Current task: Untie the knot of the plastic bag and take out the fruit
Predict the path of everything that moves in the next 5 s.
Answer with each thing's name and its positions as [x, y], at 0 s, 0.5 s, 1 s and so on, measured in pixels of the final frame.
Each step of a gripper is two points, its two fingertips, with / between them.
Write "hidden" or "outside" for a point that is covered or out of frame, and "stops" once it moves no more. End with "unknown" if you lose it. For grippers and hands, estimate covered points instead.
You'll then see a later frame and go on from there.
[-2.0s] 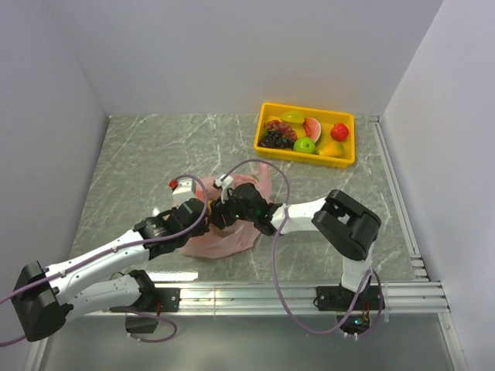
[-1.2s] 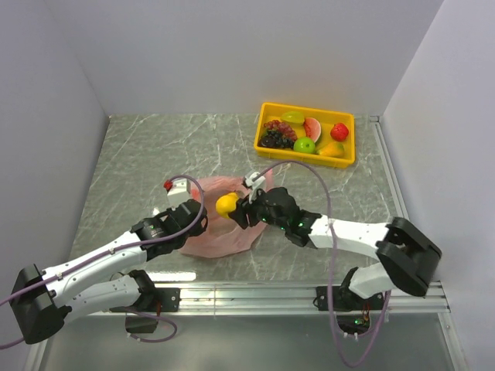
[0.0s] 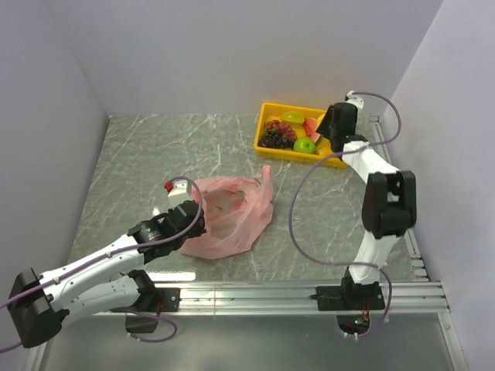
pink plastic bag: [226, 215] [227, 214] [225, 213] [221, 220] [222, 219] [222, 217] [232, 212] [229, 213] [219, 217] [215, 217] [214, 217]
yellow lemon: [327, 124] [329, 137] stops
robot's left gripper: [202, 221]/[202, 221] [202, 220]/[202, 220] [193, 218]/[193, 218] [180, 222]/[180, 222] [173, 215]/[173, 215] [177, 198]/[199, 196] [217, 193]/[231, 197] [200, 226]/[208, 225] [175, 230]/[195, 219] [172, 204]/[200, 197] [168, 200]/[197, 200]
robot's right gripper: [322, 126]/[333, 131] [316, 129]/[334, 137] [251, 154]/[267, 145] [227, 221]/[240, 212] [252, 232]/[268, 225] [240, 220]/[257, 211] [245, 195]/[264, 183] [239, 201]/[257, 191] [231, 216]/[247, 204] [229, 216]/[244, 204] [226, 218]/[242, 206]

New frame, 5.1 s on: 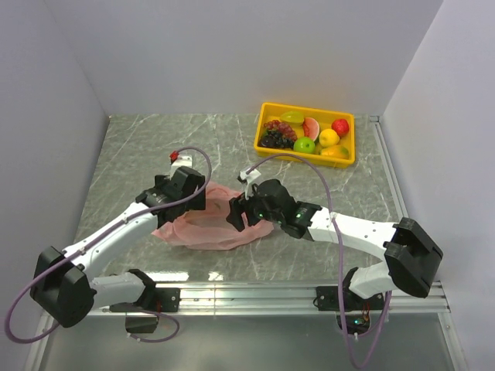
pink plastic bag: [214, 216] [212, 213] [219, 212] [231, 215] [232, 212] [231, 201] [230, 199] [232, 203] [236, 207] [234, 213] [233, 214]
round yellow fruit: hidden hidden [206, 202] [238, 200] [236, 193] [234, 181] [235, 181] [238, 195] [234, 208] [234, 208] [232, 213]
robot's left gripper: [169, 199]/[197, 199] [170, 197]/[183, 197] [204, 189]/[204, 189] [200, 211]/[200, 211] [207, 211]/[207, 211] [208, 199]/[208, 199] [210, 199]/[210, 199] [204, 197]/[204, 197] [210, 201]/[210, 201] [211, 209]/[211, 209] [212, 217]/[212, 217]
robot's right gripper: [227, 219]/[242, 207] [228, 221]/[243, 209] [228, 226]/[243, 216] [229, 222]/[244, 212] [234, 196]/[252, 188] [236, 173]/[250, 168] [244, 175]/[244, 175] [244, 177]/[244, 177] [240, 176]/[245, 174] [223, 193]/[240, 183] [220, 211]/[242, 206]

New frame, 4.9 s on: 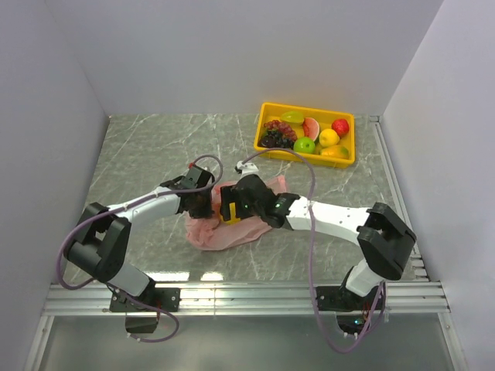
pink plastic bag: [233, 214] [236, 215] [236, 216] [232, 213] [224, 205] [214, 204] [210, 201] [200, 195] [167, 175] [146, 181] [143, 183]
round yellow fruit: [231, 213] [234, 213] [236, 209] [257, 186] [310, 139] [318, 124] [308, 121] [303, 128] stops
robot's left gripper: [211, 217]/[211, 217] [216, 216]/[216, 216] [217, 216]/[217, 216] [209, 205]/[209, 205] [192, 193]/[192, 193] [178, 192]/[178, 192] [175, 191]/[175, 191] [161, 187]/[161, 187] [121, 179]/[127, 173] [74, 177]/[104, 155] [38, 192]/[72, 170]
robot's right gripper: [222, 211]/[244, 205] [223, 210]/[245, 209] [225, 211]/[244, 210] [224, 196]/[241, 186] [296, 128]/[317, 130] [309, 112]/[326, 117] [296, 116]/[314, 121] [311, 116]/[332, 122] [343, 148]/[366, 156] [359, 166]/[383, 175] [382, 181]/[411, 190]

